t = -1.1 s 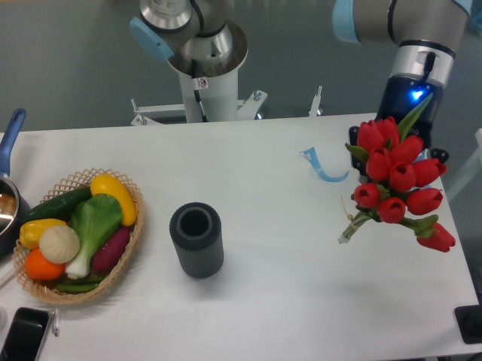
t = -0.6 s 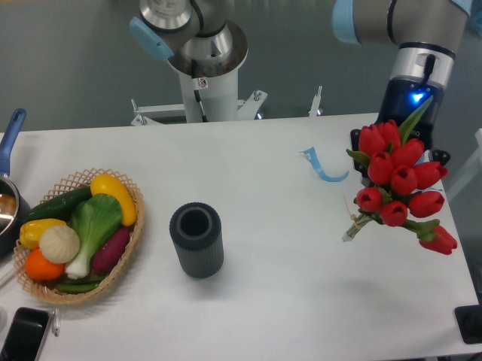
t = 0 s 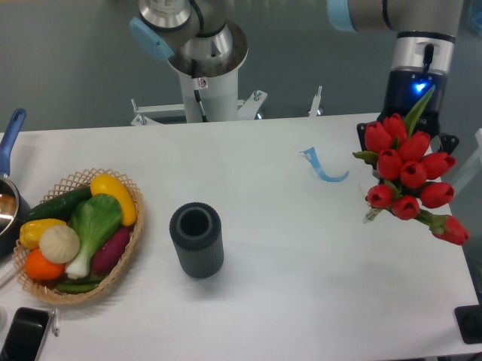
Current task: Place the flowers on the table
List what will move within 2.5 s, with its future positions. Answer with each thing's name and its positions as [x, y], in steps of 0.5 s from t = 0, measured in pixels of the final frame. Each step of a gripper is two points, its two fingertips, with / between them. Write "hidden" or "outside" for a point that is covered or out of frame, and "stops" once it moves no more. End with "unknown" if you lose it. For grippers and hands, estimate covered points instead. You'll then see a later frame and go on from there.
red tulip bouquet: [407, 177] [391, 193] [355, 220] [318, 247] [307, 258] [303, 262]
gripper: [408, 196]/[380, 192] [398, 205]/[371, 202] [368, 225]/[345, 219] [335, 238]/[318, 228] [329, 250]/[311, 238] [348, 249]/[310, 228]

